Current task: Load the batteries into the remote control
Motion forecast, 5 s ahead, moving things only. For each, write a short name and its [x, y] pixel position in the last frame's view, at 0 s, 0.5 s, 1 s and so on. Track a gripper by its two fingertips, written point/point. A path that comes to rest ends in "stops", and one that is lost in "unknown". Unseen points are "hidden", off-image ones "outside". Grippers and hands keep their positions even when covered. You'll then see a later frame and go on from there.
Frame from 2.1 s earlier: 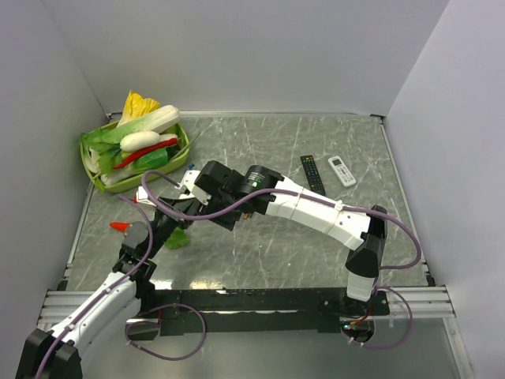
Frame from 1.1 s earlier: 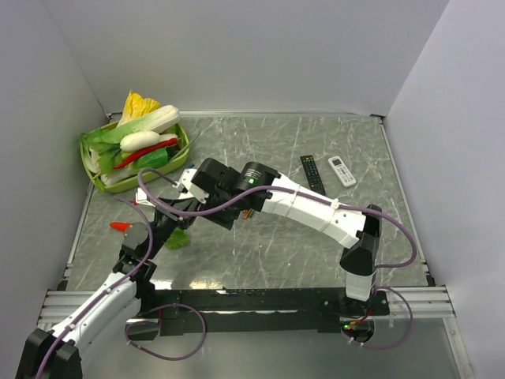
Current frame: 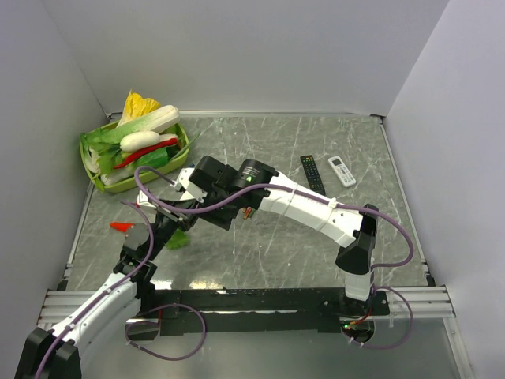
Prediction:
white remote control: [200, 207] [201, 208] [202, 208] [201, 209] [200, 210] [196, 203] [197, 204] [203, 212] [212, 228] [221, 237] [224, 236]
white battery cover: hidden hidden hidden hidden hidden hidden [228, 266] [255, 308] stops
robot's left gripper: [205, 199]/[204, 197] [205, 199]/[204, 197] [205, 200]/[205, 198] [205, 201]/[205, 199] [201, 202]/[201, 200] [197, 196]/[196, 194] [195, 191]/[194, 190] [202, 206]/[203, 204] [210, 225]/[212, 223] [223, 230]/[224, 228] [223, 227]/[224, 226]
robot's right gripper: [220, 223]/[227, 205] [220, 222]/[225, 206] [219, 218]/[224, 205] [219, 218]/[224, 206] [217, 217]/[227, 202] [224, 214]/[238, 204] [226, 213]/[239, 206] [246, 230]/[259, 218] [246, 255]/[260, 237] [229, 250]/[243, 232] [226, 250]/[233, 240]

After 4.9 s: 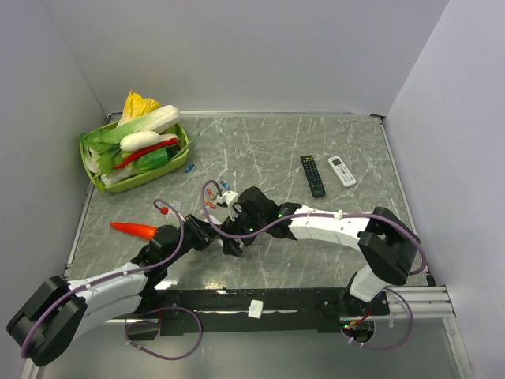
white remote control: [224, 235] [225, 236] [227, 243] [228, 245] stops
robot's left gripper: [224, 228]/[225, 226] [208, 223]/[219, 212] [159, 207]/[178, 193] [150, 206]/[173, 192] [145, 202]/[168, 187] [147, 202]/[169, 187] [147, 206]/[169, 191] [149, 207]/[171, 191] [177, 213]/[200, 202] [194, 226]/[215, 220] [199, 237]/[218, 233]
robot's right gripper: [224, 251]/[236, 235] [233, 252]/[240, 239] [238, 257]/[243, 244] [238, 263]/[247, 241] [251, 297]/[256, 272] [252, 314]/[254, 288] [256, 316]/[258, 296] [256, 308]/[260, 293] [257, 266]/[263, 252] [247, 258]/[253, 245] [244, 256]/[249, 243]

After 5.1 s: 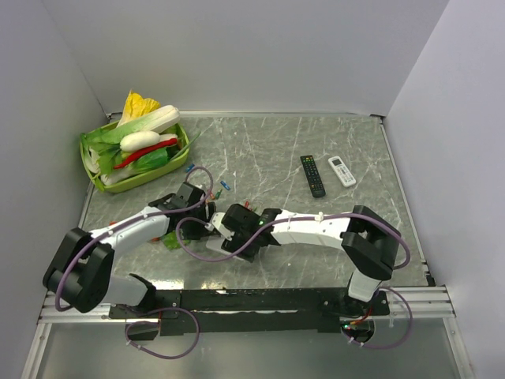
white remote control: [227, 248] [227, 248] [227, 248] [227, 248] [227, 248] [231, 248] [237, 249] [238, 249] [232, 247] stops
robot's right gripper: [244, 256]/[249, 243] [243, 256]/[248, 243] [244, 256]/[249, 244] [245, 258]/[250, 245] [245, 258]/[250, 245] [243, 258]/[248, 245] [242, 261]/[249, 244] [241, 258]/[254, 237] [249, 265]/[263, 248] [250, 260]/[259, 250] [249, 260]/[257, 249]

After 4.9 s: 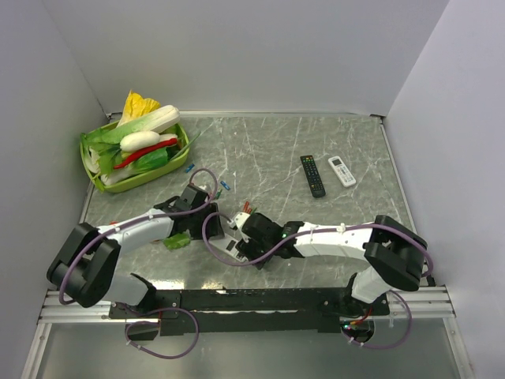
robot's right gripper: [252, 262]/[260, 251] [245, 261]/[252, 249] [245, 261]/[252, 249] [246, 257]/[252, 245] [246, 258]/[251, 245] [246, 258]/[251, 246] [246, 258]/[252, 246] [245, 259]/[251, 246] [245, 260]/[252, 246] [243, 261]/[252, 245] [238, 255]/[253, 238]

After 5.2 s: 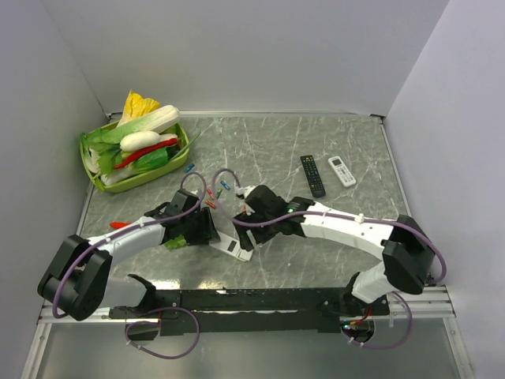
robot's left gripper: [207, 242]/[219, 238] [207, 242]/[219, 239] [207, 243]/[219, 240] [207, 244]/[219, 240] [207, 244]/[219, 240] [208, 245]/[219, 241] [208, 246]/[219, 242] [203, 237]/[219, 233] [210, 243]/[219, 241] [211, 251]/[218, 249] [217, 261]/[223, 259]
robot's right gripper: [242, 247]/[260, 235] [246, 251]/[263, 250] [244, 247]/[258, 248] [246, 250]/[258, 252] [245, 250]/[257, 252] [245, 251]/[255, 253] [246, 252]/[254, 253] [244, 251]/[252, 252] [244, 250]/[252, 252] [246, 247]/[254, 247] [248, 244]/[256, 243]

